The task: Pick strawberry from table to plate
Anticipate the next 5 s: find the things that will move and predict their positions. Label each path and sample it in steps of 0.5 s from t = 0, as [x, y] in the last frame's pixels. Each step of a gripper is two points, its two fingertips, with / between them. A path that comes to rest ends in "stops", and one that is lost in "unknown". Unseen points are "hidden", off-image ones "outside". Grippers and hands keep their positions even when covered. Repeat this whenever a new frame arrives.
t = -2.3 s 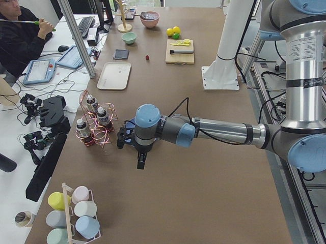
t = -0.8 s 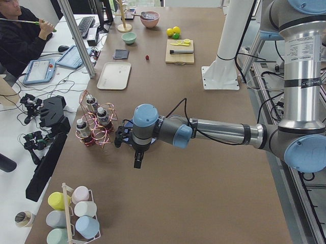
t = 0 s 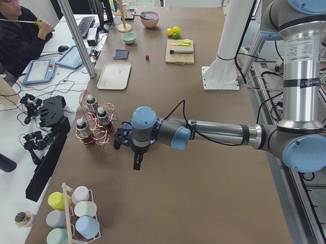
robot's left gripper: [137, 167]/[140, 150] [136, 166]/[140, 149] [135, 165]/[139, 148] [134, 164]/[138, 147] [134, 164]/[138, 147] [131, 159]/[136, 143] [129, 144]/[133, 130] [131, 147]/[135, 133] [133, 149]/[137, 136] [134, 152]/[137, 142] [135, 152]/[137, 143]
robot's right gripper: [161, 1]/outside [162, 2]/outside [162, 2]/outside [162, 1]/outside [162, 1]/outside [161, 1]/outside [161, 2]/outside [160, 4]/[159, 2] [157, 12]/[157, 9] [157, 17]/[157, 15] [156, 18]/[156, 16]

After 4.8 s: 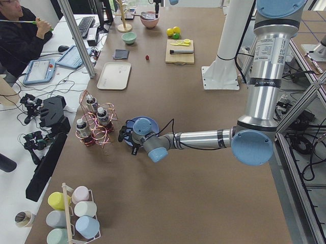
blue plate: [141, 131] [142, 131] [142, 128] [139, 111] [138, 94] [148, 82] [157, 71] [162, 67] [162, 71] [162, 74] [162, 75]
robot's left gripper: [134, 152]/[137, 143] [136, 151]/[138, 143] [137, 146]/[137, 146] [136, 131]/[137, 131] [136, 108]/[136, 107] [147, 90]/[147, 90] [163, 75]/[163, 74] [165, 78]/[165, 77] [164, 82]/[164, 81] [165, 83]/[165, 82] [164, 84]/[162, 77]
robot's right gripper: [157, 18]/[156, 16] [156, 18]/[156, 16] [156, 18]/[156, 16] [154, 19]/[155, 17] [150, 26]/[151, 24] [149, 37]/[150, 34] [151, 40]/[152, 37] [152, 43]/[153, 39] [153, 46]/[154, 42] [153, 48]/[154, 44] [152, 50]/[153, 46]

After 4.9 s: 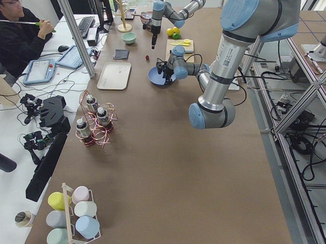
red strawberry: [147, 58] [147, 58] [147, 58] [147, 58] [146, 57] [145, 56] [145, 55] [149, 57] [156, 63] [162, 69] [162, 72]
robot's left gripper: [165, 84]/[163, 79] [161, 84]/[159, 74] [159, 83]/[157, 73] [158, 83]/[156, 73] [157, 84]/[155, 74] [156, 83]/[154, 73] [151, 91]/[150, 81] [142, 108]/[143, 98] [130, 128]/[132, 116] [130, 144]/[131, 132] [127, 152]/[130, 139]
robot's right gripper: [152, 49]/[154, 45] [147, 54]/[148, 49] [145, 57]/[146, 51] [146, 59]/[147, 54] [146, 59]/[146, 56] [144, 57]/[145, 55] [143, 54]/[144, 52] [148, 58]/[148, 56] [155, 65]/[155, 63] [162, 71]/[162, 69] [162, 75]/[161, 73]

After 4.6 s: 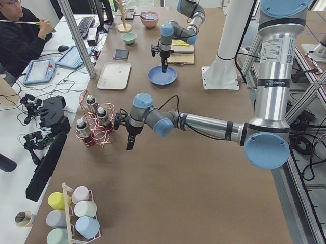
red strawberry: [164, 71] [162, 73] [160, 75] [158, 72] stops
robot's left gripper: [129, 148]/[131, 135] [127, 153]/[130, 139] [127, 153]/[129, 140] [127, 154]/[129, 141] [127, 154]/[130, 141] [127, 154]/[130, 140] [126, 152]/[129, 139] [126, 151]/[128, 138] [126, 159]/[127, 143] [123, 171]/[126, 153] [124, 173]/[127, 156]
robot's right gripper: [163, 72]/[162, 70] [160, 76]/[160, 74] [159, 77]/[158, 74] [160, 75]/[159, 70] [160, 75]/[159, 68] [159, 72]/[158, 65] [154, 60]/[154, 52] [148, 33]/[147, 26] [153, 14]/[151, 8] [157, 10]/[156, 5] [160, 7]/[159, 2]

